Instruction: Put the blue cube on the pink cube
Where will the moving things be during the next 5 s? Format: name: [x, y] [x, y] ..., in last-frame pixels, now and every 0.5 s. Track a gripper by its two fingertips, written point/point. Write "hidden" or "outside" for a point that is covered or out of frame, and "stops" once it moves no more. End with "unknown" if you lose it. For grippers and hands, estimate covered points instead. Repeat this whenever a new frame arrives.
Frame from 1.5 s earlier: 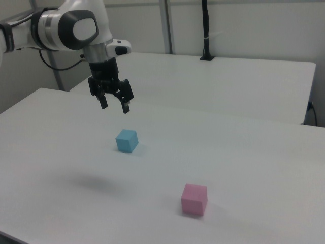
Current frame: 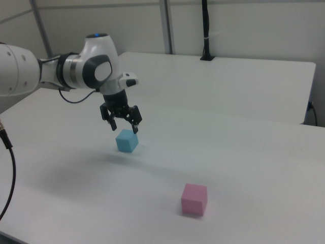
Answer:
blue cube: [127, 141] [127, 141] [130, 140] [143, 135] [156, 135] [172, 153] [188, 171] [194, 179] [195, 182] stops
gripper: [136, 133]/[116, 130] [134, 141]/[115, 138] [130, 144]/[115, 141] [136, 139]/[124, 138] [165, 138]/[151, 136] [194, 171]/[177, 169] [201, 184]/[182, 182] [207, 182]/[178, 179] [193, 142]/[162, 139] [148, 111]/[125, 107] [147, 109]/[126, 105]

